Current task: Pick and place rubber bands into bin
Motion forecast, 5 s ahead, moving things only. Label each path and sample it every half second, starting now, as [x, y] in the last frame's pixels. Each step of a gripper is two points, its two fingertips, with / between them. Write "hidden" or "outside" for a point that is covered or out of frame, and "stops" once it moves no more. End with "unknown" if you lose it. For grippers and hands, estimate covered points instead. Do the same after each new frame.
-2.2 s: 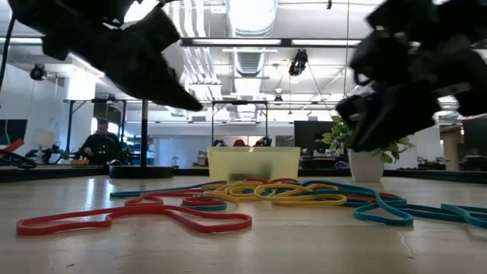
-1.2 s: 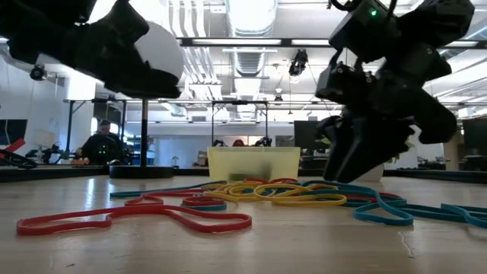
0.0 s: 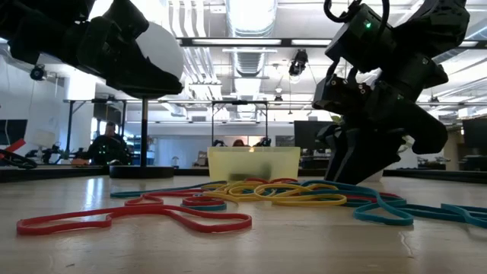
teal rubber band: [320, 187] [320, 187] [321, 166] [337, 120] [383, 161] [399, 182] [403, 189] [403, 189] [403, 188] [410, 179] [387, 144]
teal rubber band: [323, 190] [323, 190] [321, 174] [326, 148] [357, 171] [375, 185] [383, 192] stops
robot's right gripper: [337, 199]/[330, 197] [334, 192]/[334, 192] [325, 149]/[325, 149] [330, 76]/[330, 76] [379, 147]/[379, 147] [407, 174]/[400, 175] [407, 172]/[394, 174] [424, 201]/[410, 201] [414, 202]/[413, 202] [406, 173]/[406, 173] [377, 114]/[377, 114]

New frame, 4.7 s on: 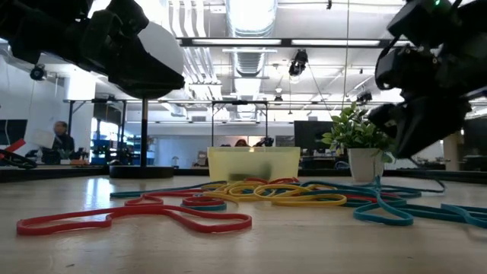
teal rubber band: [409, 173] [371, 126] [320, 55] [292, 95] [270, 122] [260, 153] [257, 169] stops
robot's right gripper: [399, 157]/[399, 157] [357, 72]/[357, 72] [316, 21]/[316, 21] [287, 71]/[287, 71] [266, 93]/[266, 93] [254, 117]/[254, 117] [266, 117]/[264, 119] [332, 100]/[323, 107] [369, 139]/[358, 143] [362, 135]/[348, 140] [382, 174]/[369, 178]

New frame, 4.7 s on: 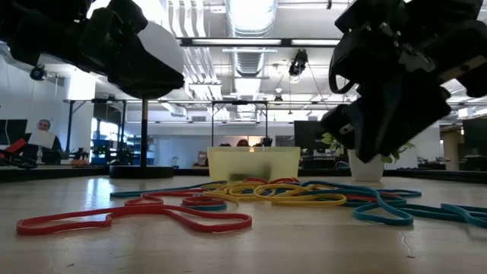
robot's right gripper: [379, 156]/[365, 161] [375, 179]/[363, 183] [370, 180]/[359, 185] [364, 172]/[350, 185] [350, 168]/[340, 178] [348, 168]/[338, 176] [347, 169]/[337, 175] [350, 175]/[340, 181] [350, 176]/[340, 182] [348, 202]/[339, 205] [353, 190]/[353, 190]

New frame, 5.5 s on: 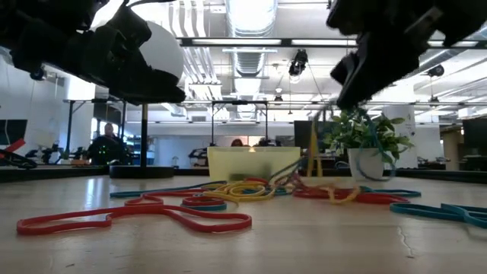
teal rubber band: [359, 142] [366, 156] [373, 170] [379, 179] [384, 187] [384, 184] [384, 181] [390, 129] [384, 136] [389, 157] [397, 182]
teal rubber band: [312, 148] [338, 160] [364, 172] [370, 180] [377, 187] [377, 185] [377, 183] [365, 141] [361, 155] [371, 170] [384, 184]
yellow rubber band: [326, 169] [323, 172] [320, 175] [320, 181] [320, 186] [320, 186] [320, 186] [323, 185] [328, 187] [331, 188] [334, 188]
robot's right gripper: [342, 108]/[342, 108] [356, 141]/[356, 141] [368, 158]/[367, 158] [410, 176]/[398, 169] [406, 181]/[392, 175] [409, 191]/[402, 188] [401, 172]/[401, 172] [370, 88]/[370, 88] [366, 74]/[366, 74] [388, 137]/[386, 137] [419, 150]/[402, 152]

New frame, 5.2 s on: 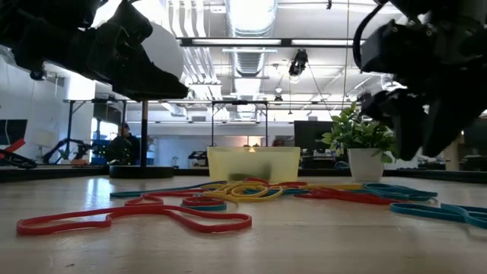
teal rubber band: [400, 193] [400, 193] [400, 193] [400, 193] [404, 188] [390, 143] [347, 77] [303, 62] [273, 100] [260, 150] [257, 168]
teal rubber band: [390, 190] [390, 190] [390, 190] [390, 190] [392, 191] [391, 184] [369, 184] [356, 187] stops
robot's left gripper: [188, 95]/[187, 92] [188, 95]/[187, 92] [188, 95]/[187, 92] [188, 95]/[187, 92] [188, 95]/[187, 91] [188, 95]/[187, 91] [188, 95]/[187, 92] [188, 95]/[187, 91] [189, 94]/[188, 90] [188, 96]/[186, 93] [179, 108]/[175, 104]
robot's right gripper: [428, 159]/[408, 162] [469, 211]/[448, 209] [447, 188]/[432, 187] [443, 203]/[430, 201] [440, 200]/[440, 200] [401, 102]/[401, 102] [351, 22]/[351, 22] [313, 18]/[313, 18] [272, 72]/[272, 72] [259, 109]/[259, 109] [275, 96]/[269, 103]

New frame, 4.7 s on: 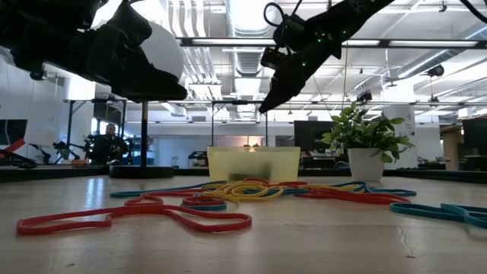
teal rubber band: [167, 190] [167, 190] [167, 190] [167, 190] [167, 190] [167, 190] [189, 169] [212, 148] [245, 112] [249, 158] [250, 169]
robot's left gripper: [187, 97]/[186, 94] [180, 111]/[176, 108] [198, 164]/[196, 167] [203, 177]/[202, 180] [195, 191]/[194, 193] [186, 196]/[185, 196] [191, 183]/[191, 183] [224, 132]/[224, 132] [247, 97]/[247, 97] [242, 119]/[244, 120] [231, 130]/[232, 129]
robot's right gripper: [260, 111]/[259, 112] [292, 99]/[283, 107] [331, 103]/[318, 113] [365, 91]/[350, 99] [384, 101]/[370, 108] stops

